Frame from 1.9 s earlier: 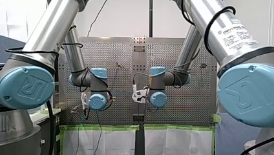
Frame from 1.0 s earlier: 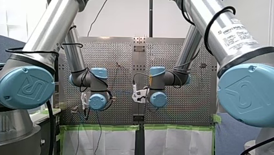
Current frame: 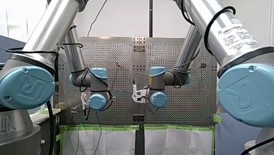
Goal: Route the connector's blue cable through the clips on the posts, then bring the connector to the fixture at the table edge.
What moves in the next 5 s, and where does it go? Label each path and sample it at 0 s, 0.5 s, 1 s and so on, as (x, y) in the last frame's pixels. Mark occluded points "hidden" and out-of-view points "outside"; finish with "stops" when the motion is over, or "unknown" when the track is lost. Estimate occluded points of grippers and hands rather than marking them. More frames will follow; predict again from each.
robot's left gripper: (108, 95) (108, 95) (108, 95) (108, 95) (108, 95) (108, 95) (108, 95) (107, 97) (107, 100) stops
robot's right gripper: (147, 91) (147, 91) (147, 91) (147, 91) (147, 91) (147, 91) (147, 91) (147, 91) (147, 91) (146, 98) (147, 103)

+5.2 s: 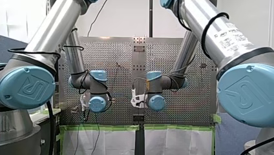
blue cable with connector: (98, 123) (98, 116) (98, 108) (98, 101) (99, 99) (99, 101) (100, 101) (101, 100) (100, 101) stops
robot's left gripper: (107, 96) (105, 86) (103, 76) (105, 61) (106, 58) (106, 64) (108, 67) (108, 64) (109, 66) (108, 64) (107, 66)
robot's right gripper: (146, 99) (144, 87) (148, 74) (151, 58) (154, 62) (153, 63) (153, 64) (154, 64) (156, 64) (159, 64) (159, 64)

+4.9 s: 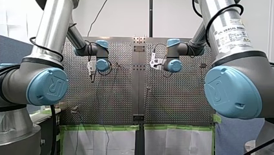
blue cable with connector: (98, 100) (99, 100) (101, 100) (105, 101) (109, 101) stops
robot's left gripper: (107, 65) (106, 68) (108, 67) (112, 66) (112, 64) (113, 64) (111, 64) (112, 64) (113, 64) (118, 62) (122, 63)

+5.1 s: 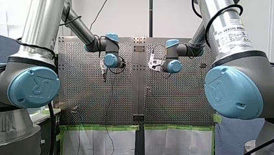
blue cable with connector: (110, 101) (110, 101) (110, 101) (110, 101) (110, 101) (109, 101) (106, 103) (106, 105) (106, 106) stops
robot's left gripper: (122, 64) (122, 65) (125, 63) (124, 64) (124, 64) (124, 66) (127, 72) (128, 77) (130, 83) (132, 87) (133, 86)
robot's right gripper: (156, 67) (156, 67) (156, 67) (156, 67) (156, 67) (156, 68) (159, 73) (164, 80) (168, 82) (169, 90) (171, 90)

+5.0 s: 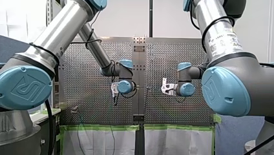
robot's left gripper: (133, 86) (134, 89) (137, 91) (139, 92) (139, 90) (139, 89) (138, 89) (138, 89) (137, 91) (137, 89) (136, 88)
robot's right gripper: (171, 90) (175, 91) (177, 92) (179, 91) (179, 90) (180, 90) (180, 90) (180, 91) (180, 91) (180, 90) (181, 89)

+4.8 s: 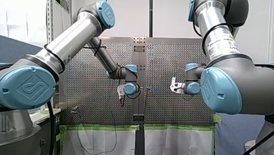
robot's left gripper: (137, 88) (136, 88) (138, 90) (142, 90) (143, 92) (145, 91) (146, 90) (145, 89) (146, 88) (148, 86) (145, 79)

